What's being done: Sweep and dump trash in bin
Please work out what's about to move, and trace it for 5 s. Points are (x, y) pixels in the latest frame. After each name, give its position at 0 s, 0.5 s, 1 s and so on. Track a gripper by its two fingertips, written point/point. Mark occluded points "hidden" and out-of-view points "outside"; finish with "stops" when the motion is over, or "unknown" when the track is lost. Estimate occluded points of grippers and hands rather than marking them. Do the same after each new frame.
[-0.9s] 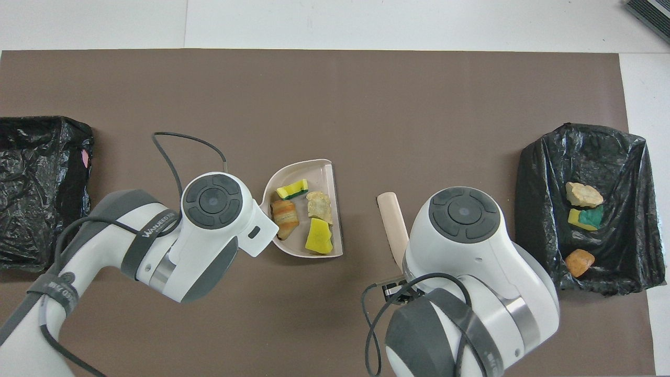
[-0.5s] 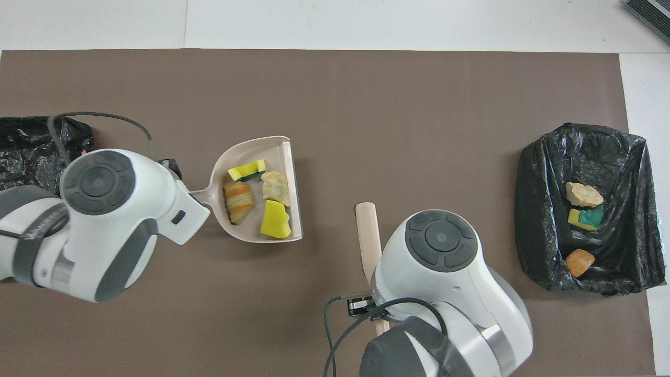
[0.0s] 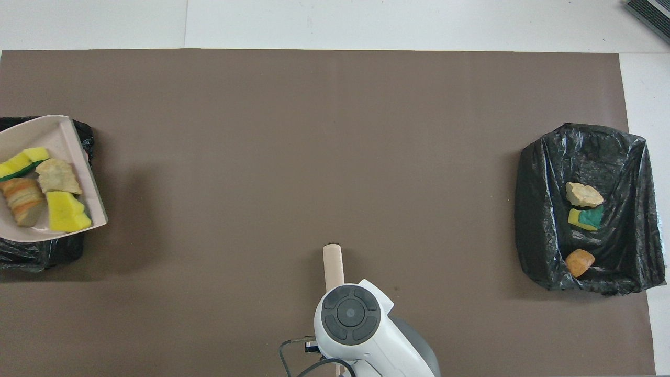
beige dustpan: (42, 179) (11, 174) hidden hidden hidden (96, 140) (191, 134) (263, 126) (307, 140) (318, 143) (318, 144)
yellow and green sponge piece: (23, 162) hidden (3, 167) (12, 168) hidden hidden hidden (14, 169) stops
yellow sponge piece: (67, 212) (11, 213) (13, 227) stops
striped croissant piece: (22, 200) hidden (3, 203) (8, 206) (8, 206) (8, 206) hidden (8, 206) stops
pale bread chunk: (59, 176) (9, 178) (20, 186) (36, 186) hidden (38, 185) hidden (38, 185) stops
robot's left gripper: outside outside outside outside outside (32, 180)/(23, 166) (173, 185)/(160, 178) (266, 179)/(252, 177) (322, 187)/(309, 187) (328, 186)/(315, 187) (341, 181)/(303, 183)
robot's right gripper: (346, 346)/(335, 347) (345, 338)/(334, 338) (342, 340)/(331, 341) (342, 340)/(331, 341) (352, 336)/(314, 338) (375, 275)/(333, 275) (438, 211)/(393, 206) (527, 180)/(474, 173) (599, 179)/(539, 169) outside/(666, 176) outside/(652, 185)

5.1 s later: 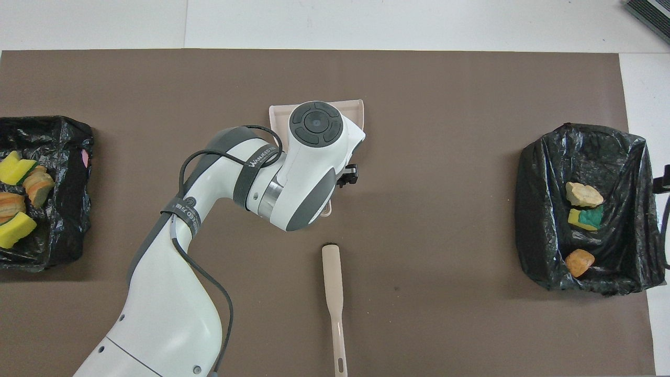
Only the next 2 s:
robot's left gripper: (339, 175)/(299, 178) (256, 167)/(210, 173) (181, 185)/(128, 189) (90, 177)/(25, 174) (55, 174)/outside
robot's right gripper: outside/(646, 185) outside/(636, 185) outside/(610, 186) outside/(615, 186) outside/(608, 186)

